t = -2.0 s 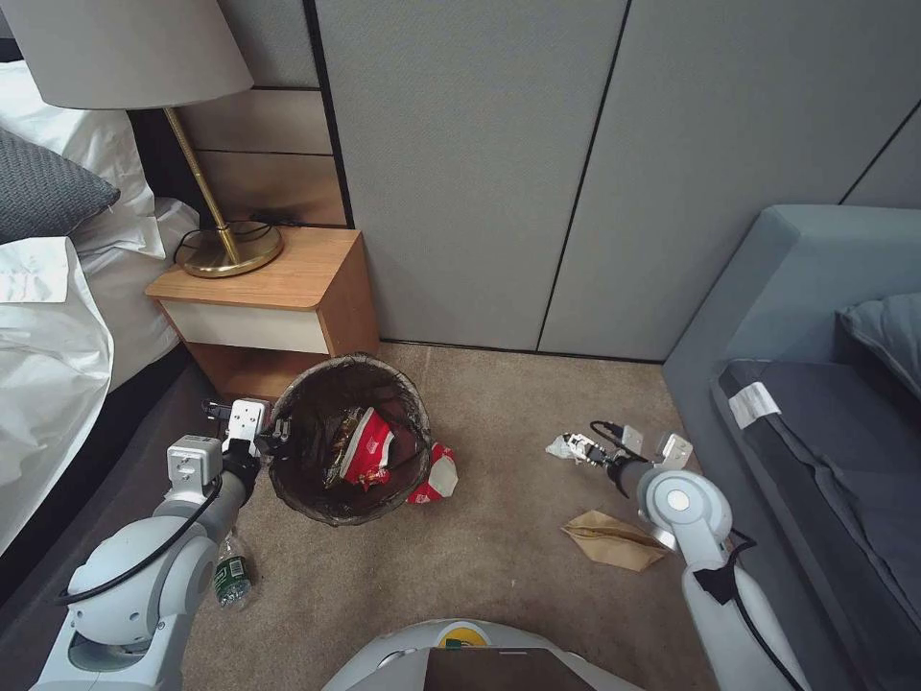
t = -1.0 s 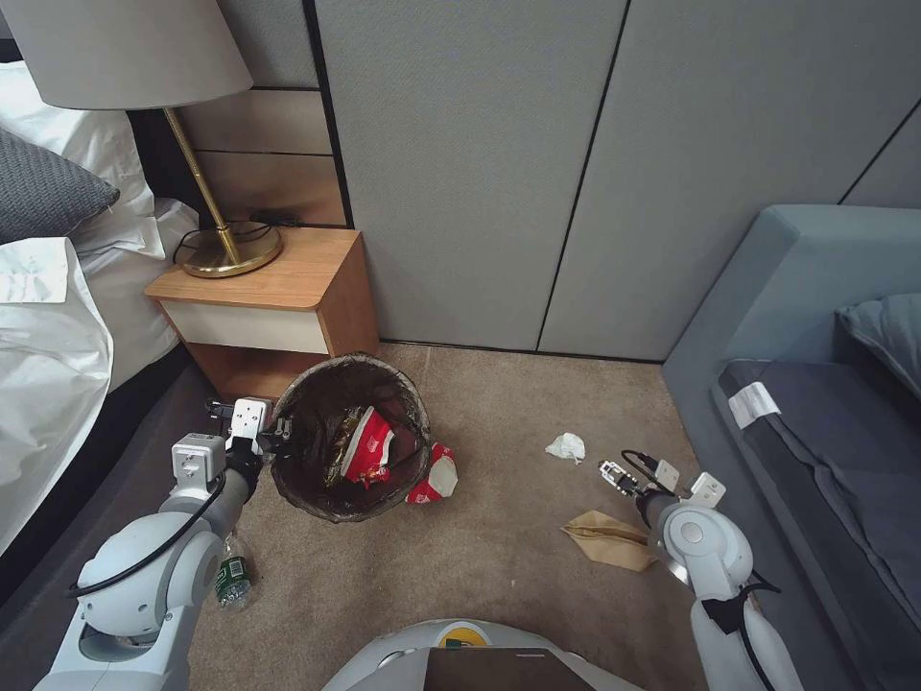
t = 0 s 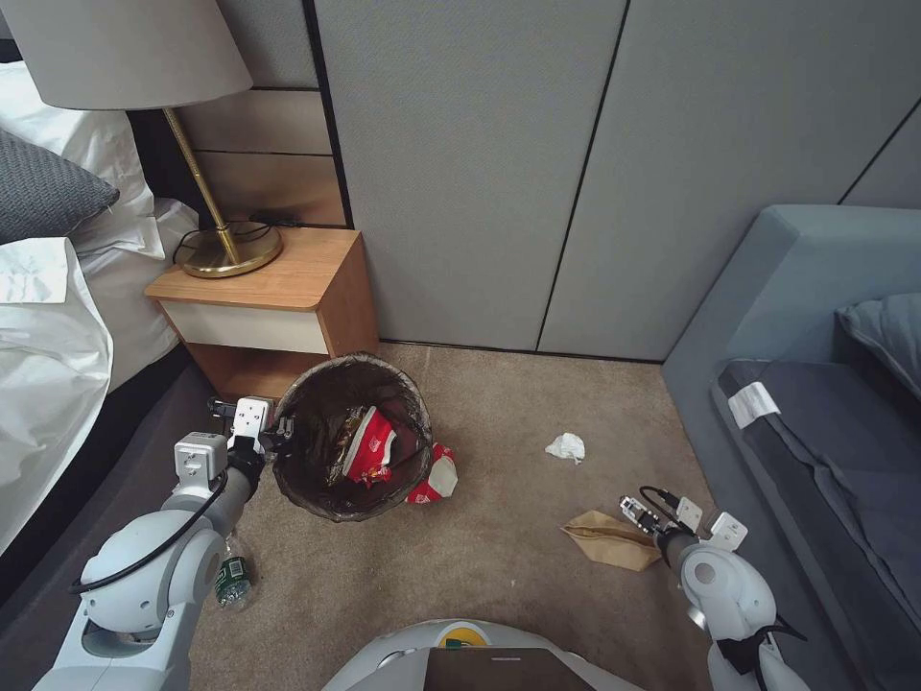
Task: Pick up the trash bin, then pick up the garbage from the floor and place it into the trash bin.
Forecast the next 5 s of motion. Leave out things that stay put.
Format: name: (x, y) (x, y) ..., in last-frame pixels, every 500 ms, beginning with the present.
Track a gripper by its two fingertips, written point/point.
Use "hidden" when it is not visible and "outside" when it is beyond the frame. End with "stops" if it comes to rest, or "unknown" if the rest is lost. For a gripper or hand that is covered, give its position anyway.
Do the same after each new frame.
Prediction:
brown paper bag: (614, 541) (614, 541) (614, 541) (614, 541) (614, 541) (614, 541) (614, 540) (613, 538) (612, 536) (615, 528) (653, 469)
robot's right gripper: (666, 540)/(623, 502) (668, 580)/(625, 536) (653, 565)/(614, 521) (645, 569)/(608, 524) (641, 560)/(605, 517) (638, 570)/(603, 526) (634, 562)/(600, 523) (620, 547)/(605, 530) (618, 538)/(618, 538) (628, 527)/(627, 526) (666, 477)/(666, 477)

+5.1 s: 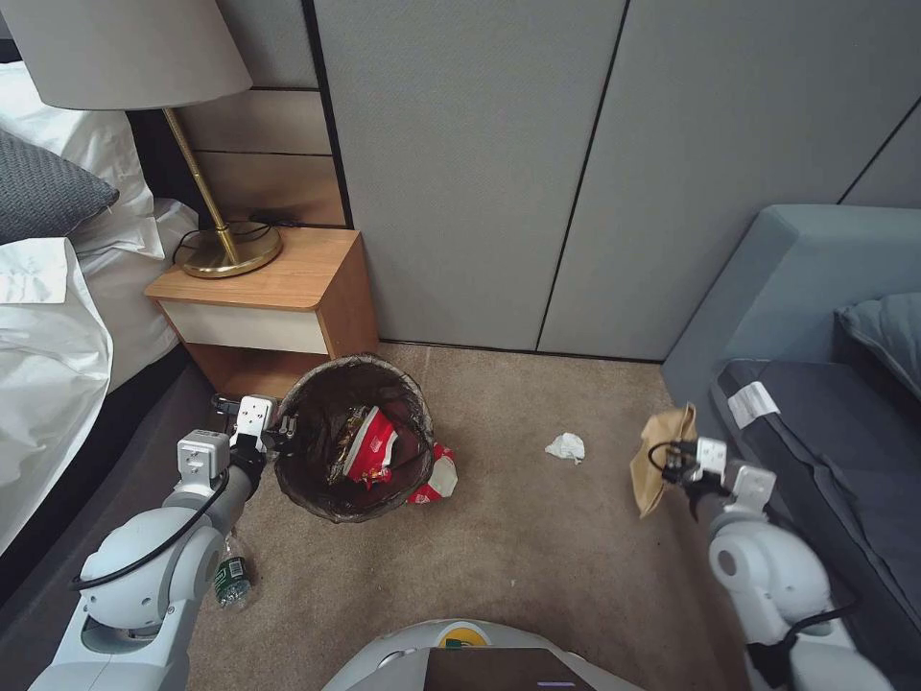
brown paper bag: (662, 455) (623, 353) (527, 299) (381, 308) (318, 382) (340, 394) (357, 406) (357, 412) (350, 438) (345, 453) (346, 451)
robot's right gripper: (674, 441)/(673, 441) (636, 353)/(635, 353) (544, 299)/(544, 299) (406, 305)/(406, 305) (327, 369)/(327, 369) (353, 385)/(353, 385) (358, 394)/(358, 394) (354, 400)/(352, 402) (360, 381)/(335, 407) (365, 352)/(321, 394) (510, 216)/(457, 237)

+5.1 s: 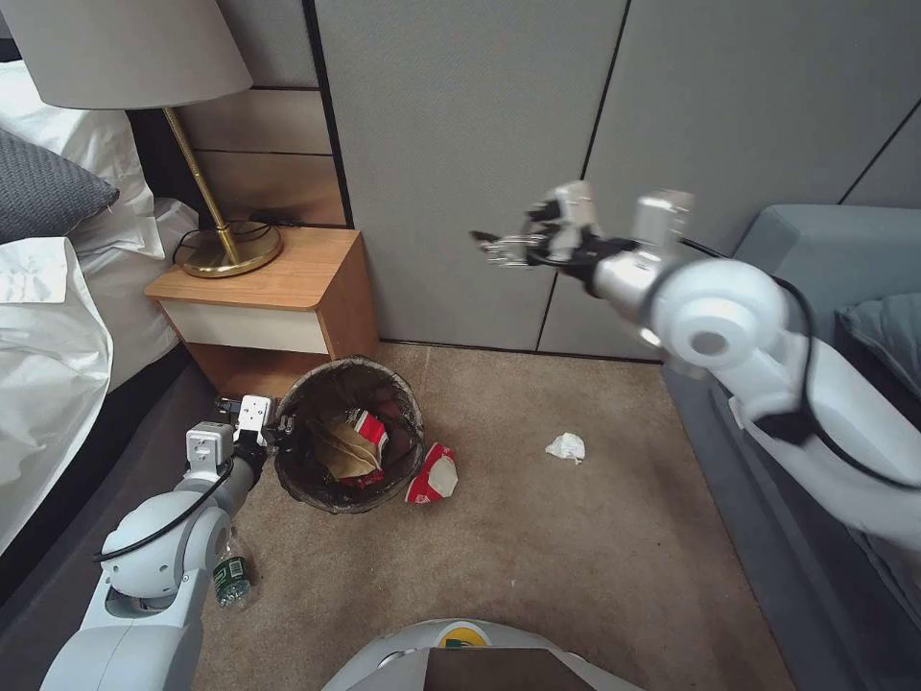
round trash bin with dark liner: (350, 436) (355, 435) (358, 439) (357, 448) (354, 451) (353, 453) stops
brown paper bag: (347, 451) (349, 452) (353, 458) (348, 466) (345, 469) (344, 474) stops
robot's left gripper: (297, 399)/(297, 399) (300, 396)/(300, 396) (303, 405)/(304, 405) (301, 412)/(302, 412) (299, 416)/(299, 416) (297, 420)/(297, 420) stops
robot's right gripper: (550, 212)/(495, 230) (720, 261)/(653, 264) (727, 354)/(656, 349) (690, 371)/(624, 369) (624, 366)/(574, 362) (615, 377)/(568, 374) (593, 413)/(550, 408) (586, 428)/(545, 423) (585, 433)/(544, 428) (583, 443)/(543, 438) (588, 445)/(548, 439)

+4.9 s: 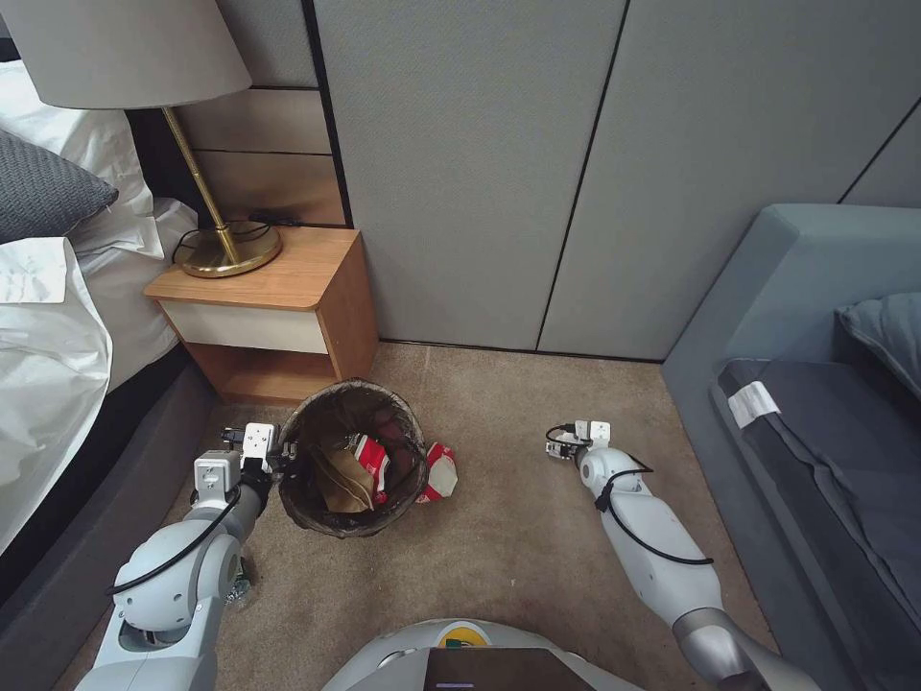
crumpled white tissue: (567, 448) (567, 448) (566, 447) (567, 444) (575, 437) (570, 402) (537, 339) (482, 288) (365, 336) (350, 403) (366, 423)
robot's right gripper: (589, 446)/(549, 440) (582, 440)/(543, 436) (579, 446)/(549, 443) (571, 447)/(563, 446) (572, 447)/(572, 447) (602, 403)/(602, 403) (587, 329)/(587, 329) (496, 295)/(496, 295) (364, 342)/(364, 343) (359, 407)/(359, 408) (370, 427)/(370, 428)

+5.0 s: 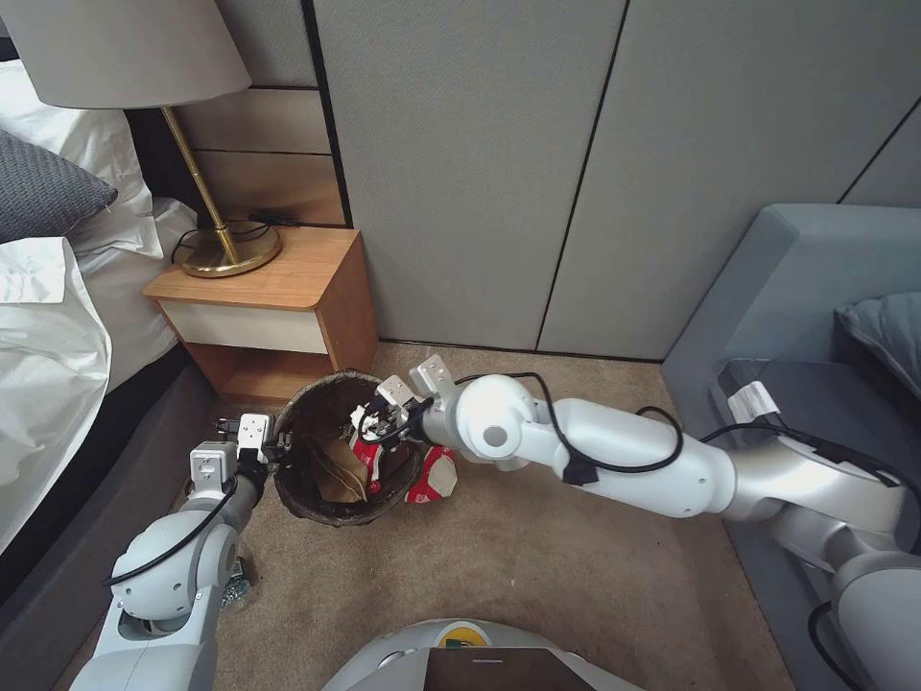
crumpled white tissue: (366, 423) (338, 426) (339, 443) (339, 459) (340, 469) (338, 464) (343, 458) stops
crushed red and white paper cup: (433, 475) (433, 475) (433, 475) (433, 475) (433, 475) (433, 475) (433, 475) (433, 475) (440, 475) (476, 477) (494, 479)
robot's right gripper: (370, 427)/(370, 428) (342, 433)/(342, 433) (346, 416)/(324, 432) (365, 401)/(320, 434) (422, 325)/(374, 345) (559, 263)/(507, 274) (685, 302)/(616, 309) (706, 345)/(633, 347) (696, 351)/(625, 351) stops

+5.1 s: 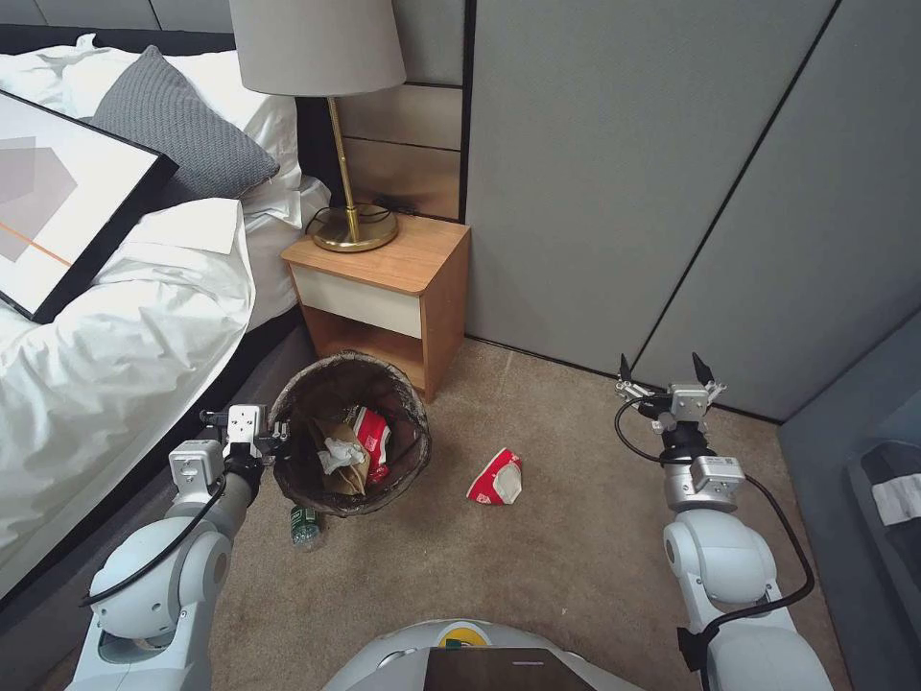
crushed red and white paper cup: (497, 479) (497, 479) (497, 479) (497, 479) (497, 479) (497, 479) (497, 480) (499, 482) (507, 483) (524, 470) (541, 457)
robot's right gripper: (696, 354)/(626, 354) (648, 353)/(588, 353) (562, 355)/(518, 355) (530, 406)/(490, 399) (530, 437)/(490, 427) (536, 454)/(497, 444) (531, 470)/(492, 460) (526, 481)/(495, 473) (514, 477)/(504, 475) (514, 473)/(513, 473) (541, 444)/(540, 444)

